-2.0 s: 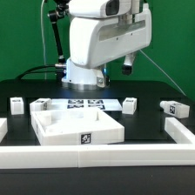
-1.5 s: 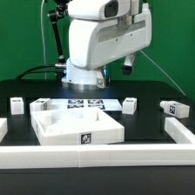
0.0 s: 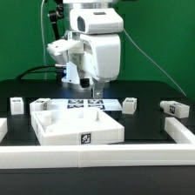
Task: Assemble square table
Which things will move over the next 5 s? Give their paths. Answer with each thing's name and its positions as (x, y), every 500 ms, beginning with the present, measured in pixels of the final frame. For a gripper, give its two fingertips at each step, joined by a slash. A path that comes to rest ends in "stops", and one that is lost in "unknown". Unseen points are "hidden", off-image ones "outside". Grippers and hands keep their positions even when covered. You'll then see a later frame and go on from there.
white square tabletop: (76, 127) (76, 127) (76, 127) (76, 127) (76, 127) (76, 127) (76, 126) (80, 127) (102, 129) (129, 133) (132, 134)
gripper: (96, 97)/(85, 88) (92, 99)/(78, 90) (80, 108)/(70, 97) (78, 110)/(68, 98) (71, 118)/(63, 106) (70, 118)/(64, 109) (67, 114)/(66, 112) (68, 114)/(67, 112) (96, 115)/(95, 114) (125, 120)/(124, 118) (132, 121)/(132, 120)

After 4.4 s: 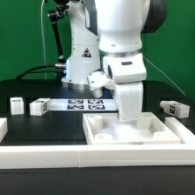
white square tabletop: (128, 133) (131, 134) (134, 135) (137, 135) stops
gripper: (121, 119)/(120, 117) (133, 121)/(132, 120) (134, 126)/(129, 116) (136, 117)/(134, 105) (159, 105)/(162, 95) (158, 105)/(163, 95) (171, 99)/(181, 92) (173, 96)/(189, 90) (176, 98)/(193, 93) (172, 99)/(189, 93) (171, 102)/(189, 96)

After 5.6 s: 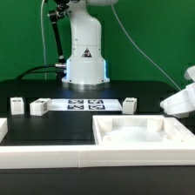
white table leg: (175, 109) (175, 109) (175, 109) (175, 106) (174, 103) (165, 90) (164, 92) (150, 81) (149, 82) (150, 86) (156, 87)
gripper: (171, 106)/(188, 98) (172, 108)/(190, 102) (174, 112)/(191, 106) (179, 111)/(186, 108) (178, 108)/(185, 105) (164, 91)/(173, 88) (166, 96)/(174, 93) (149, 81)/(158, 78) (147, 80)/(156, 77) (143, 83)/(153, 81) (152, 83)/(162, 80)

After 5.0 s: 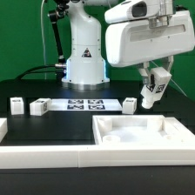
white table leg: (156, 87) (154, 85) (151, 88) (157, 91) (162, 94) (167, 97) (173, 103) (175, 109) (175, 112) (176, 113) (176, 115)
gripper: (152, 83)/(162, 80) (149, 82)/(161, 79) (146, 85)/(158, 82) (143, 89)/(156, 87) (158, 90)/(170, 88) (159, 92)/(171, 90) (168, 96)/(181, 93) (168, 103)/(181, 100) (170, 106)/(182, 103) (170, 107)/(182, 104) (170, 112)/(183, 109)

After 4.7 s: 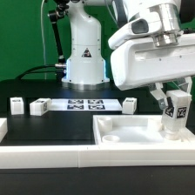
white table leg: (176, 114) (176, 116) (175, 118) (175, 119) (175, 119) stops
gripper: (170, 108)/(183, 105) (170, 113)/(182, 110) (169, 112)/(181, 110) (161, 113)/(188, 109) (160, 111)/(188, 107) (159, 105)/(188, 100) (162, 107)/(189, 98) (162, 105)/(189, 94) (154, 105)/(184, 96) (154, 106)/(184, 97) (160, 112)/(192, 103)

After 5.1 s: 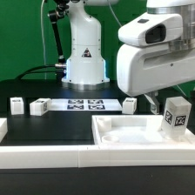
white table leg: (176, 120) (176, 120) (175, 119) (174, 119) (172, 119) (172, 118) (175, 118) stops
gripper: (162, 112)/(193, 102) (168, 111)/(186, 106) (170, 111)/(184, 107) (167, 108)/(184, 107) (165, 107)/(182, 108) (167, 106)/(181, 109) (172, 105)/(183, 109) (176, 105)/(184, 110) (169, 103)/(193, 112) (164, 105)/outside (163, 107)/outside

